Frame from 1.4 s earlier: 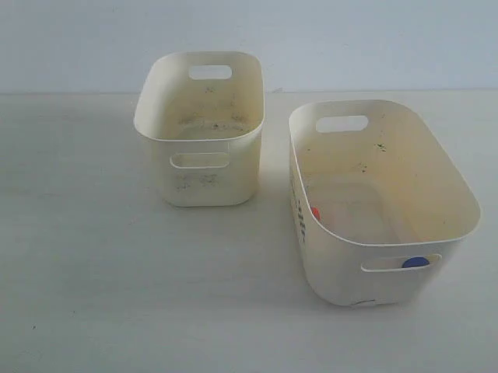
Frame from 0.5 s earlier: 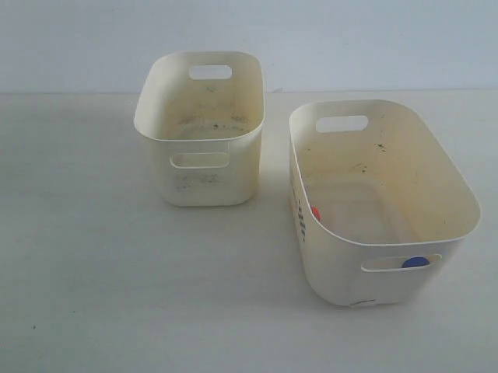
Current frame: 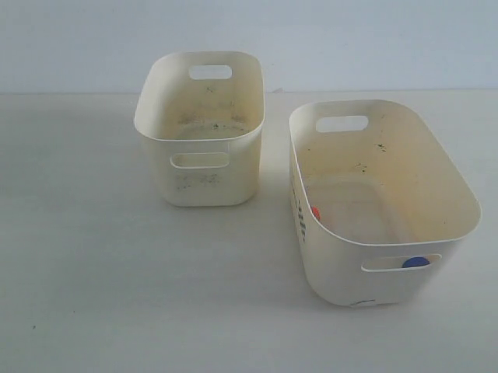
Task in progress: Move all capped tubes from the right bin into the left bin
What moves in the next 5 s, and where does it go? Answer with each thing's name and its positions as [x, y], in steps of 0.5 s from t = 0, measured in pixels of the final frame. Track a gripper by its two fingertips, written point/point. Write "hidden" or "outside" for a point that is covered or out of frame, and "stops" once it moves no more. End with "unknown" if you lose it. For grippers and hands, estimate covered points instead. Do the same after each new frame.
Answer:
robot's right gripper: outside outside [406, 104]/[426, 104] [344, 129]/[381, 130] [327, 167]/[362, 170] [318, 207]/[362, 209] [307, 208]/[353, 211] [312, 215]/[358, 217] [314, 222]/[360, 224] [315, 227]/[360, 229] [335, 230]/[358, 230]

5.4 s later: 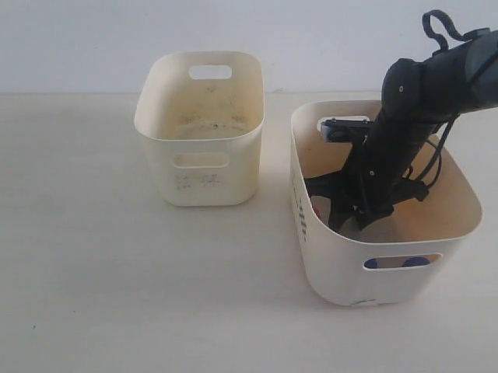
blue-capped clear tube: [361, 245] [378, 195] [289, 115] [207, 64] [204, 107] [199, 143] [185, 145] stops
robot's right gripper: [335, 229]/[358, 229] [349, 174]/[375, 174] [299, 22]/[325, 32] [190, 23]/[218, 31] [186, 34]/[206, 38] [364, 76]/[364, 76] [372, 135]/[373, 135] [322, 165]/[348, 162] [355, 198]/[382, 190] [346, 212]/[370, 200] [358, 222]/[358, 196]

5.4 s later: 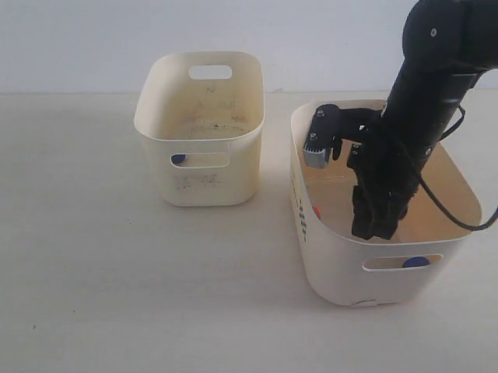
robot's right gripper: [359, 238]/[361, 214] [366, 244]/[369, 228] [359, 255]/[362, 231] [373, 245]/[370, 223] [370, 257]/[364, 226] [363, 270]/[358, 239] [355, 276]/[350, 244] [365, 270]/[363, 246] [387, 265]/[385, 251] [388, 250]/[388, 249] [377, 203]/[377, 203]

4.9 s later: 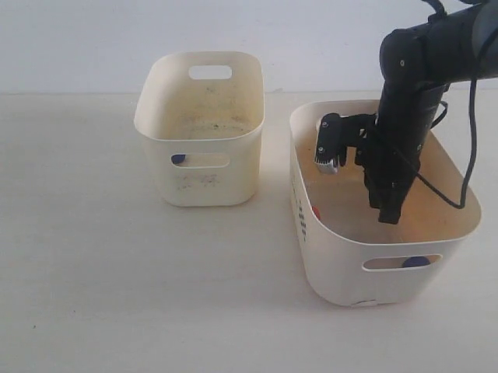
cream bin with printed side: [384, 201] [384, 201] [382, 201] [383, 201] [383, 201] [383, 201] [383, 201] [379, 201] [373, 200] [374, 200] [382, 201]
robot's right gripper: [378, 206]/[378, 206] [356, 224]/[358, 207] [335, 252]/[343, 220] [337, 267]/[345, 235] [349, 268]/[358, 236] [371, 241]/[371, 241] [336, 238]/[349, 228] [314, 236]/[350, 230] [301, 226]/[339, 228] [320, 226]/[352, 227] [340, 229]/[349, 228]

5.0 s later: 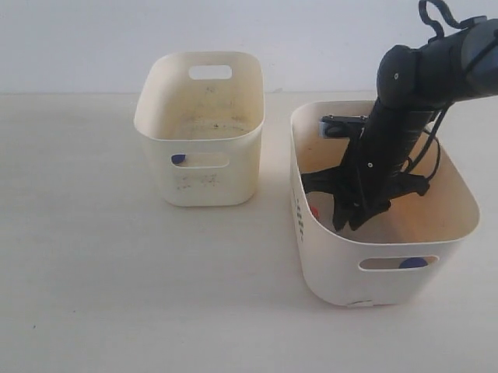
orange-capped clear tube: [321, 237] [317, 238] [317, 241] [337, 240] [342, 238] [368, 181] hidden [232, 101] hidden hidden hidden
robot's right gripper: [338, 227]/[350, 226] [308, 221]/[353, 223] [305, 228]/[351, 232] [324, 232]/[358, 234] [331, 225]/[362, 225] [352, 153]/[384, 152] [346, 42]/[379, 48] [236, 52]/[264, 58] [207, 44]/[254, 51] [299, 0]/[299, 0] [357, 86]/[358, 86]

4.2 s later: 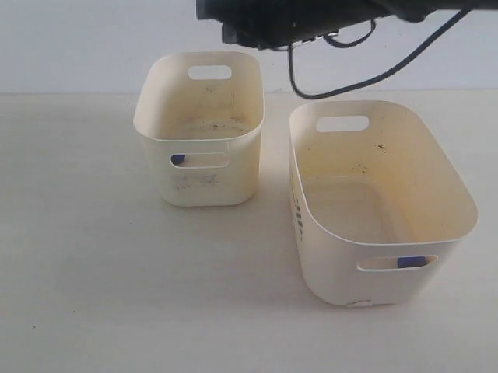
robot's right gripper: [225, 32]/[246, 35] [343, 39]/[344, 39] [362, 122]/[363, 122] [351, 126]/[351, 126] [349, 159]/[350, 158] [354, 160]/[354, 160] [370, 168]/[377, 166] [369, 154]/[378, 151] [364, 189]/[372, 187] [365, 185]/[373, 183] [374, 182]/[383, 180]

